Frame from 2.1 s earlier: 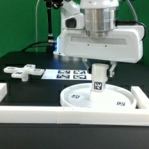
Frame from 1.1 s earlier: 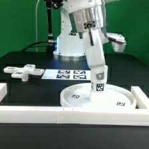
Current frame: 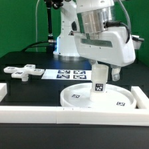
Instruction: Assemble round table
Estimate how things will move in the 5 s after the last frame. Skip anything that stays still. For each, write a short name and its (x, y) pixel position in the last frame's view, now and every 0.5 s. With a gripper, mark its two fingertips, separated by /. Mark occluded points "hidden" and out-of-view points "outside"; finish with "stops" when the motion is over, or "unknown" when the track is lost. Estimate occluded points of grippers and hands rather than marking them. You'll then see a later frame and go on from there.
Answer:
gripper: (99, 74)/(114, 79) (91, 76)/(115, 77) (89, 78)/(115, 76) (90, 80)/(113, 75) (93, 81)/(110, 75) (97, 81)/(104, 75) (104, 82)/(100, 75) (107, 83)/(95, 76) (106, 83)/(94, 76) (102, 82)/(94, 77) (97, 82)/(96, 76)

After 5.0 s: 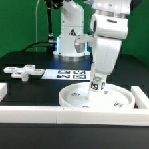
gripper: (97, 82)/(96, 76) (94, 82)/(99, 77) (89, 81)/(102, 78) (91, 80)/(106, 79) (91, 79)/(107, 80) (94, 78)/(107, 82) (97, 78)/(106, 82) (102, 77)/(103, 82) (107, 79)/(101, 83) (113, 78)/(103, 84) (118, 64)/(117, 70)

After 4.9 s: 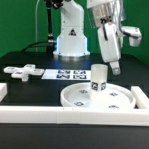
gripper: (119, 66)/(118, 73) (118, 65)/(117, 71) (114, 60)/(121, 66) (111, 62)/(125, 66) (97, 63)/(119, 63) (93, 66)/(115, 62) (49, 64)/(70, 59) (44, 63)/(66, 58) (20, 62)/(40, 57) (19, 62)/(39, 56) (3, 59)/(24, 59)

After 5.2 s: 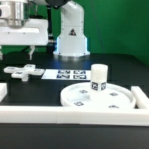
gripper: (4, 60)/(25, 59) (10, 64)/(30, 62) (11, 66)/(31, 63) (13, 67)/(32, 64) (13, 69)/(32, 66) (14, 72)/(33, 68) (13, 70)/(32, 67) (13, 70)/(32, 67) (11, 69)/(31, 67) (13, 71)/(32, 69) (13, 72)/(32, 70)

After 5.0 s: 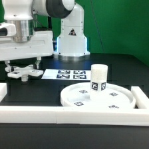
white cross-shaped table base: (24, 72) (23, 72) (35, 65) (58, 53) (67, 50) (81, 47) (91, 50) (98, 54) (99, 55) stops
gripper: (13, 72)/(32, 70) (15, 73)/(29, 71) (25, 69)/(39, 67) (53, 50)/(68, 48) (56, 52)/(72, 50) (80, 48)/(97, 46) (83, 49)/(99, 47) (89, 55)/(105, 53) (91, 56)/(107, 54) (92, 56)/(108, 55) (91, 52)/(108, 51)

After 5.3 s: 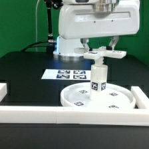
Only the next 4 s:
white cross-shaped table base: (100, 54) (100, 57) (99, 61) (98, 62) (98, 62) (97, 63) (100, 63) stops
gripper: (91, 54)/(107, 53) (91, 58)/(107, 57) (90, 63)/(106, 61) (89, 63)/(105, 61) (89, 63)/(105, 61) (88, 63)/(106, 63) (93, 63)/(109, 64) (96, 63)/(106, 65) (99, 62)/(101, 66)

